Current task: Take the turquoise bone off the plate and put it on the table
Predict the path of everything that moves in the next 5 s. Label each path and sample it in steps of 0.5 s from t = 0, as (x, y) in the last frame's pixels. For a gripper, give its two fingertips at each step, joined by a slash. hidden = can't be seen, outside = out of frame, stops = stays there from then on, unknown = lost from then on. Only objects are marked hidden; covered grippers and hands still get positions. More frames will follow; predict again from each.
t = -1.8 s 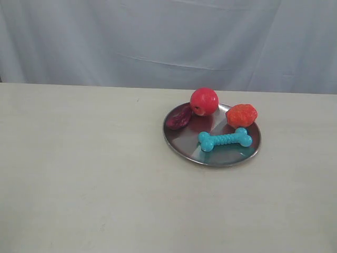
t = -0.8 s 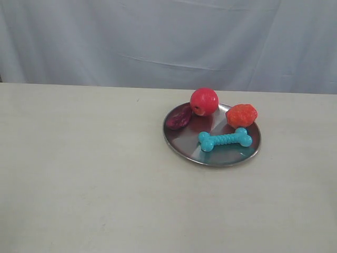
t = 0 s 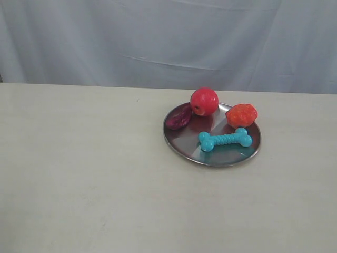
turquoise toy bone: (225, 139) (225, 139) (225, 139) (225, 139) (225, 139) (225, 139) (225, 139) (225, 139) (228, 107) (267, 42) (330, 30)
robot's right gripper: outside outside (282, 51)/(282, 51) (247, 110)/(252, 99) (224, 130)/(226, 116) (219, 141)/(222, 128) (218, 144)/(221, 126) (218, 148)/(221, 134) (212, 129)/(216, 119) (270, 8)/(286, 1) (333, 45)/outside

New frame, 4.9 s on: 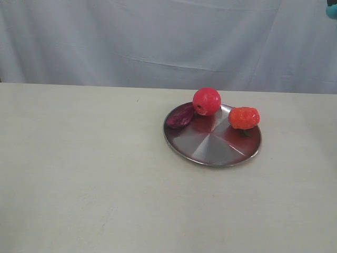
turquoise toy bone: (333, 9) (316, 108) (299, 146) (295, 154) stops
robot's right gripper: (336, 32)/outside (306, 107)/(323, 108) (286, 150)/(301, 152) (284, 149)/(303, 151) outside outside outside outside outside outside outside

